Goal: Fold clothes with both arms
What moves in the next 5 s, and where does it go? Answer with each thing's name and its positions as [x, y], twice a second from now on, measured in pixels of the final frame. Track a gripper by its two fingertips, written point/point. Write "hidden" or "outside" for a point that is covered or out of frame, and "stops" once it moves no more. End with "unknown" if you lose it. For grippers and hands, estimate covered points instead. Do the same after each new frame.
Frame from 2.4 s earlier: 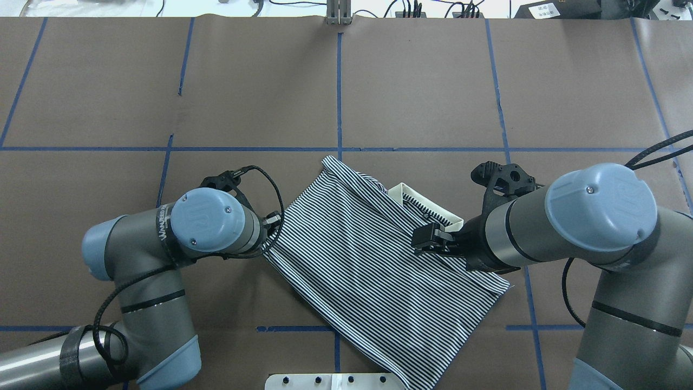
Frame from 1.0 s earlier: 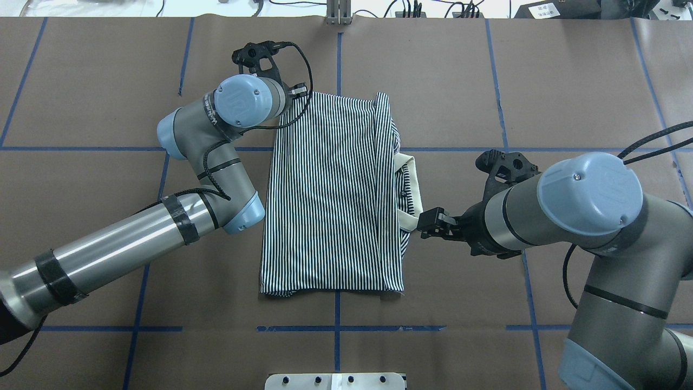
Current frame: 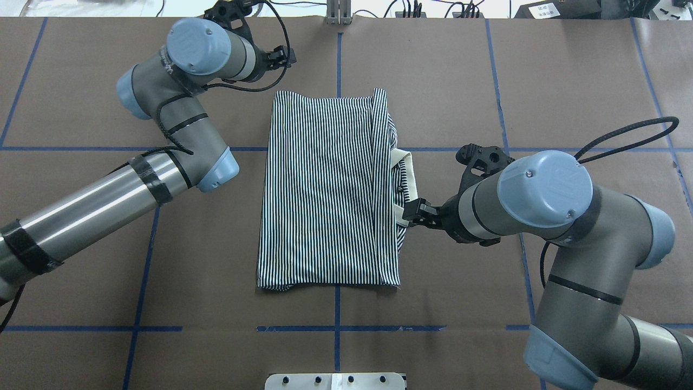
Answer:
robot's left gripper: [251, 76]/[286, 65] [219, 101]/[258, 89] [206, 126]/[248, 115] [207, 131]/[248, 120] [207, 134]/[249, 123] [208, 134]/[249, 123] [210, 134]/[251, 123] stops
robot's right gripper: [412, 222]/[456, 236] [398, 225]/[441, 234] [369, 245]/[412, 245] [367, 262]/[408, 256] [376, 269]/[417, 260] [376, 272]/[416, 262] [380, 273]/[419, 263] [383, 274]/[423, 263] [394, 269]/[433, 258] [416, 266]/[456, 254] [409, 251]/[449, 237]

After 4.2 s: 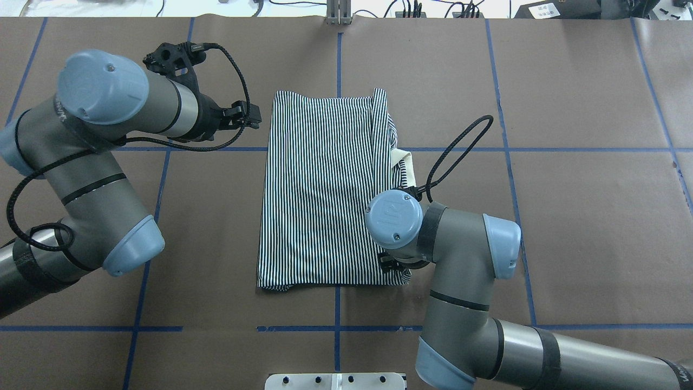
robot's right gripper: [403, 267]/[443, 255] [419, 264]/[459, 252] [394, 239]/[433, 225] [376, 230]/[413, 216] [383, 231]/[421, 218] [396, 225]/[433, 212] [438, 213]/[476, 197] [440, 192]/[479, 175] [387, 163]/[424, 147] [380, 164]/[415, 149] [387, 167]/[421, 151]

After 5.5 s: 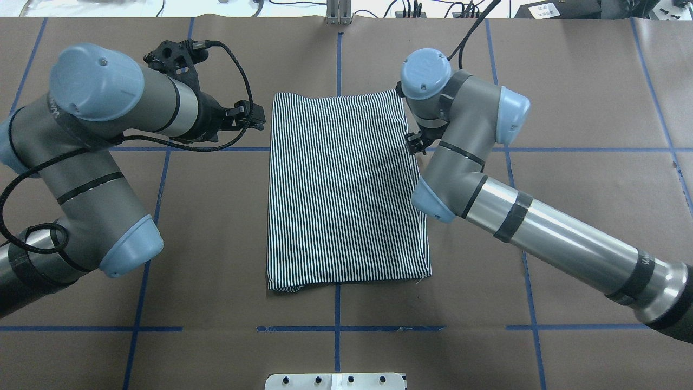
robot's left gripper: [218, 136]/[260, 125] [221, 136]/[262, 125] [246, 206]/[284, 186] [257, 277]/[294, 254] [256, 289]/[293, 267] [264, 288]/[299, 267] [264, 286]/[298, 266] [264, 286]/[296, 267] [266, 287]/[294, 270] [281, 280]/[283, 279] [275, 280]/[276, 279]
robot's right gripper: [426, 150]/[460, 132] [440, 122]/[475, 105] [419, 139]/[459, 128] [413, 160]/[455, 152] [413, 161]/[455, 154] [413, 162]/[455, 155] [413, 162]/[455, 155] [413, 162]/[455, 155] [413, 162]/[455, 155] [414, 162]/[456, 155] [408, 165]/[452, 164]

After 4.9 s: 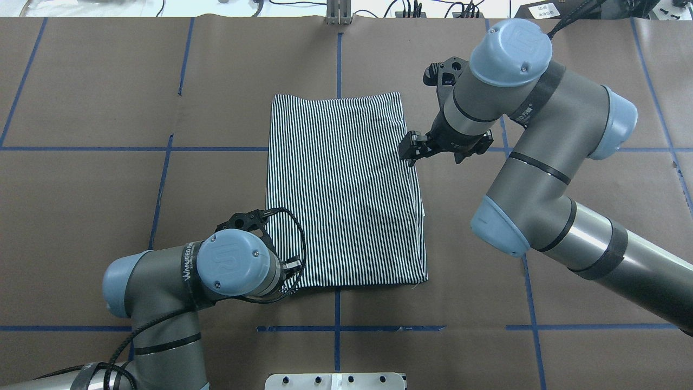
robot's right gripper: [411, 163]/[454, 160] [385, 193]/[429, 205] [364, 228]/[400, 253] [362, 248]/[395, 274] [365, 250]/[396, 278] [367, 257]/[399, 284] [368, 261]/[400, 288] [365, 261]/[397, 288] [364, 260]/[396, 287] [366, 260]/[398, 287] [369, 263]/[395, 285]

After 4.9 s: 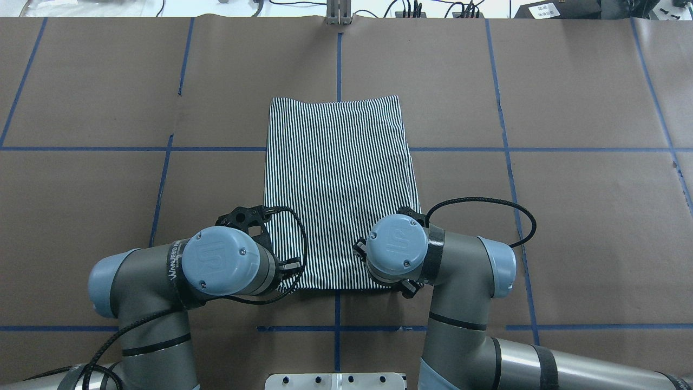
striped shirt with white collar: [342, 197] [342, 197] [341, 196] [341, 198] [338, 206] [335, 222] [334, 217] [334, 200] [333, 192] [331, 184] [331, 165]
robot's left gripper: [276, 277]/[277, 277] [275, 276]/[277, 275] [276, 275]/[277, 275] [276, 276]/[277, 276] [277, 285]/[279, 284] [274, 312]/[276, 312] [272, 297]/[274, 297] [271, 245]/[272, 245] [274, 233]/[276, 233] [270, 191]/[271, 191] [258, 135]/[262, 134]
robot's right gripper: [368, 262]/[396, 286] [373, 265]/[391, 281] [374, 265]/[379, 270] [373, 264]/[375, 267] [370, 273]/[372, 275] [369, 298]/[372, 300] [369, 275]/[371, 277] [369, 231]/[372, 233] [361, 207]/[364, 209] [356, 172]/[358, 174] [358, 115]/[362, 117]

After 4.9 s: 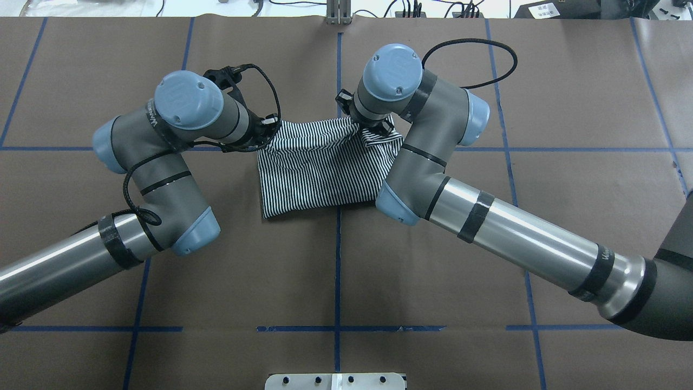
robot's left gripper: [264, 142]/[266, 142] [228, 123]/[259, 113] [203, 113]/[239, 102] [169, 113]/[209, 105] [167, 114]/[207, 106] [167, 112]/[207, 104] [134, 95]/[178, 91] [22, 71]/[69, 77] outside outside outside
robot's right gripper: [356, 123]/[359, 125] [353, 91]/[381, 106] [344, 93]/[381, 102] [350, 130]/[387, 123] [371, 123]/[406, 110] [409, 88]/[445, 75] [490, 64]/[529, 56] [625, 50]/[665, 43] outside outside outside

